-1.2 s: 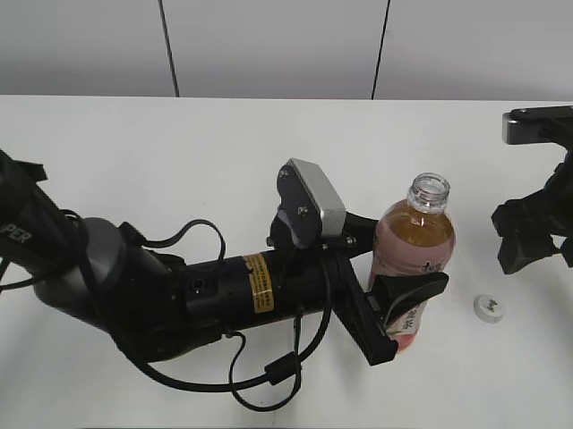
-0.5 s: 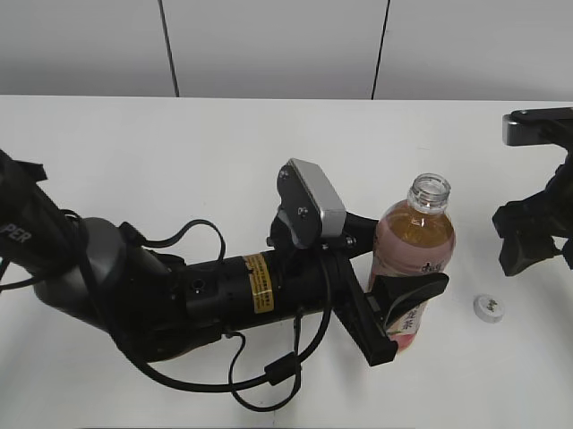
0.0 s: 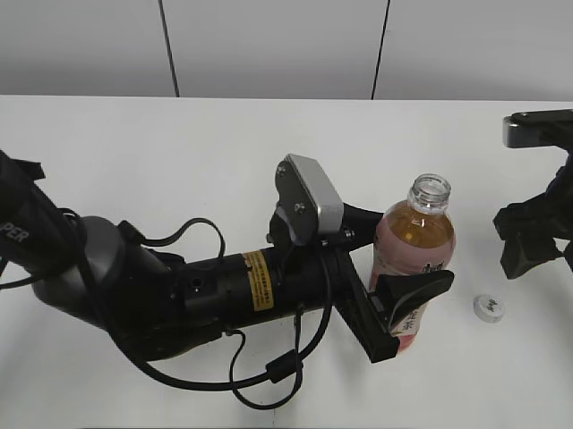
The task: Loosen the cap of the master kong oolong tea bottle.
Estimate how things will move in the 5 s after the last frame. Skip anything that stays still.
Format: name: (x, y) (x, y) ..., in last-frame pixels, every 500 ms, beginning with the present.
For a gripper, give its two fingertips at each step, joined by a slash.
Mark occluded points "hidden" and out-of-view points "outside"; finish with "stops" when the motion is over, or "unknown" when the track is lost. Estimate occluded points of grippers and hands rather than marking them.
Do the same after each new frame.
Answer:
robot's left gripper: (417, 234)/(446, 275) (407, 243)/(433, 285) (370, 265)/(398, 313) (307, 212)/(334, 252) (217, 193)/(251, 218) (106, 155)/(146, 159) outside/(39, 176) outside stops
robot's right gripper: (514, 271)/(565, 264) (516, 275)/(568, 267) (517, 275)/(568, 268) (518, 277)/(570, 270) (519, 277)/(570, 269) (523, 271)/outside outside outside outside stops

